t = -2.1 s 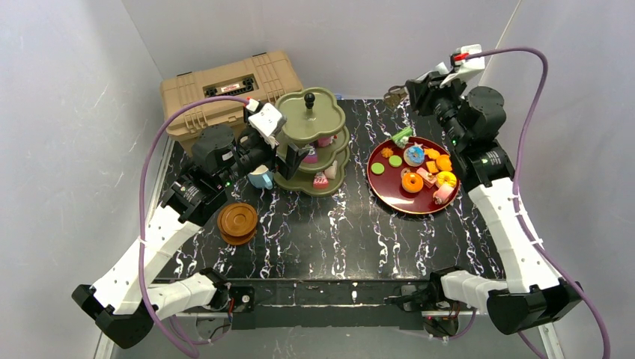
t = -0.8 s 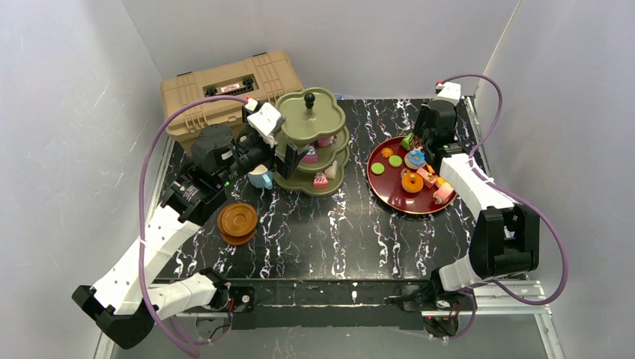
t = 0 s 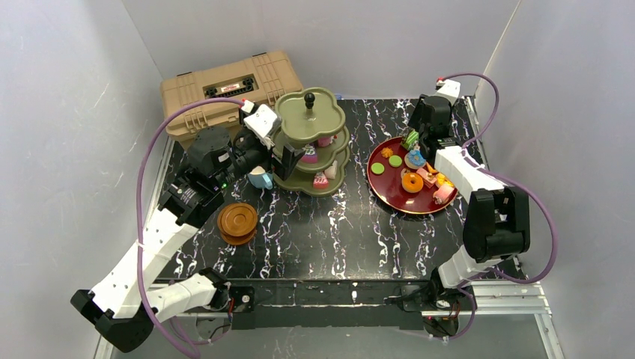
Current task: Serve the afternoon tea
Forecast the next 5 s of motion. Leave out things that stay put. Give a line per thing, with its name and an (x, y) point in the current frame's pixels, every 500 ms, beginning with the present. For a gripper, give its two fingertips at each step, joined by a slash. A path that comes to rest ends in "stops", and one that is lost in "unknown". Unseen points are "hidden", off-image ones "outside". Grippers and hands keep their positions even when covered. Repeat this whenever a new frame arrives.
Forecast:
green roll cake: (411, 140) (410, 140) (409, 140) (407, 139) (408, 117) (373, 98) (336, 87) (323, 101) (325, 99) (329, 103) (334, 110)
white-handled metal tongs: (418, 130) (417, 130) (416, 130) (414, 129) (420, 108) (395, 89) (364, 77) (344, 88) (346, 85) (351, 82) (354, 80)
robot's right gripper: (418, 114)/(432, 118) (418, 112)/(433, 117) (418, 116)/(432, 121) (417, 116)/(428, 121) (420, 101)/(432, 104) (398, 82)/(411, 82) (351, 74)/(363, 71) (338, 82)/(350, 79) (340, 81)/(352, 78) stops

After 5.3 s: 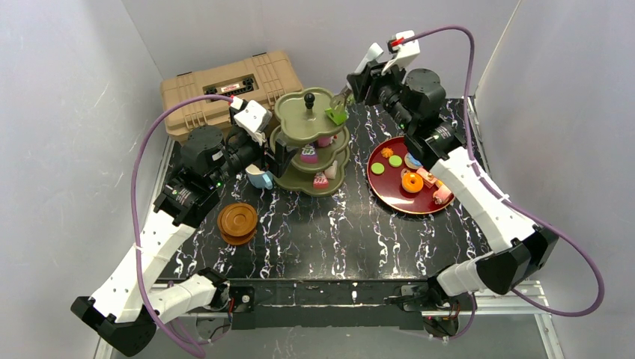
blue frosted donut: (416, 159) (416, 159) (416, 159) (416, 159) (416, 159) (416, 159) (416, 159) (422, 156) (428, 154) (424, 154) (416, 154)
white-handled metal tongs: (356, 78) (359, 72) (349, 75) (349, 75) (386, 99) (418, 121) (423, 134) (430, 139) (435, 140) (432, 139) (425, 138)
robot's right gripper: (350, 74)/(364, 71) (352, 68)/(365, 66) (343, 70)/(358, 67) (344, 70)/(358, 67) (379, 57)/(391, 56) (418, 121)/(429, 122) (430, 121)/(447, 124) (432, 120)/(446, 123) (435, 128)/(443, 129) (430, 128)/(438, 129) (422, 119)/(431, 118)

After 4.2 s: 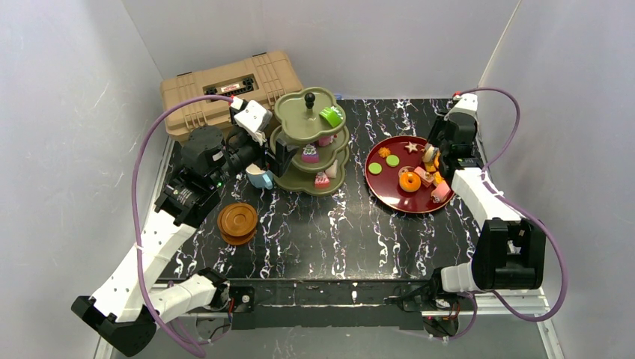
blue frosted donut: (430, 154) (421, 154) (412, 154) stops
white-handled metal tongs: (436, 140) (429, 139) (423, 138) (413, 137) (418, 146) (418, 147) (417, 147) (415, 145) (413, 144) (414, 142) (415, 135)
robot's left gripper: (269, 124)/(298, 145) (271, 124)/(300, 145) (271, 124)/(300, 145) (324, 147)/(340, 177) (382, 144)/(392, 176) (396, 150)/(401, 167) (395, 157)/(397, 162) (394, 152)/(396, 157) (392, 153)/(395, 158) (388, 143)/(401, 172) (338, 124)/(357, 152)
robot's right gripper: (434, 127)/(443, 129) (423, 118)/(433, 118) (418, 124)/(427, 123) (412, 117)/(421, 117) (411, 130)/(419, 132) (408, 130)/(416, 132) (403, 131)/(417, 135) (397, 139)/(414, 144) (394, 141)/(408, 145) (400, 142)/(409, 144) (417, 123)/(428, 125)

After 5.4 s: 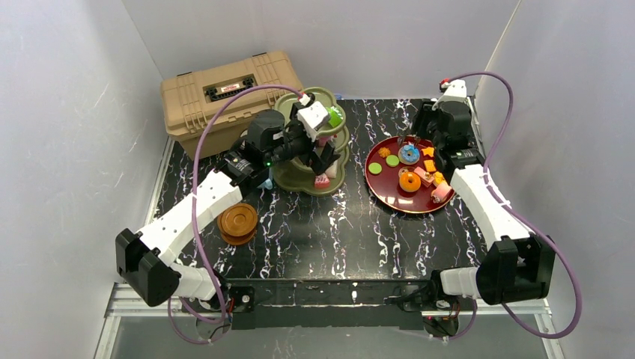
blue frosted donut: (409, 154) (410, 154) (410, 154) (410, 154) (410, 150) (397, 148) (358, 162) (339, 176) (324, 186) (310, 190) (303, 184)
white-handled metal tongs: (416, 125) (416, 137) (416, 139) (416, 138) (416, 133) (404, 131) (365, 146) (344, 158) (329, 170) (315, 178) (309, 176)
robot's left gripper: (319, 129)/(340, 154) (310, 124)/(332, 148) (306, 122)/(329, 145) (302, 120)/(326, 142) (298, 118)/(322, 140) (290, 115)/(315, 137) (282, 115)/(309, 134) (277, 112)/(304, 130) stops
robot's right gripper: (415, 117)/(430, 119) (415, 127)/(431, 128) (417, 122)/(432, 123) (418, 122)/(431, 123) (421, 118)/(432, 118) (406, 111)/(418, 110) (362, 131)/(374, 127) (345, 144)/(356, 139) (328, 156)/(339, 151) (312, 162)/(322, 157) (309, 163)/(320, 159)

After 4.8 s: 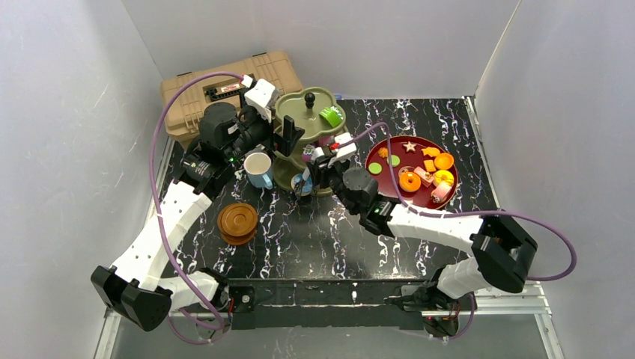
blue frosted donut: (302, 184) (305, 184) (306, 184) (306, 186) (308, 189) (307, 197) (305, 206) stops
white-handled metal tongs: (308, 176) (311, 176) (312, 176) (312, 177) (314, 181) (318, 189) (322, 197) (328, 193) (334, 181) (337, 173) (326, 168)
robot's left gripper: (276, 111)/(304, 129) (275, 111)/(303, 129) (276, 112)/(303, 129) (276, 112)/(304, 130) (277, 112)/(304, 130) (277, 112)/(304, 130) (276, 113)/(304, 130) (284, 127)/(306, 148) (322, 173)/(334, 202) (337, 168)/(342, 177) (330, 164)/(331, 165)
robot's right gripper: (308, 159)/(319, 155) (310, 163)/(321, 159) (311, 162)/(322, 159) (309, 164)/(323, 160) (311, 163)/(325, 158) (312, 165)/(322, 161) (316, 168)/(325, 165) (327, 165)/(335, 162) (339, 138)/(349, 138) (343, 138)/(353, 139) (337, 143)/(363, 142)

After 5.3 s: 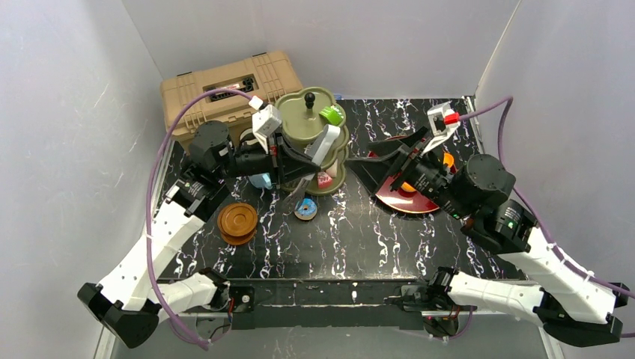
white-handled metal tongs: (312, 167) (308, 188) (311, 177) (321, 147) (320, 146) (318, 144) hidden hidden hidden hidden hidden
robot's left gripper: (321, 166)/(321, 167) (317, 189)/(316, 190) (314, 179)/(313, 190) (285, 136)/(304, 171) (315, 147)/(322, 167) (316, 150)/(319, 157) (313, 141)/(324, 170) (295, 133)/(315, 166) (286, 140)/(308, 169) stops
robot's right gripper: (343, 159)/(364, 144) (304, 179)/(316, 158) (310, 168)/(314, 162) (318, 140)/(325, 137) (316, 138)/(323, 135) (306, 143)/(318, 140) (312, 141)/(319, 140) (397, 141)/(406, 142) (414, 158)/(422, 159) (435, 160)/(443, 163) (444, 163)/(456, 168)

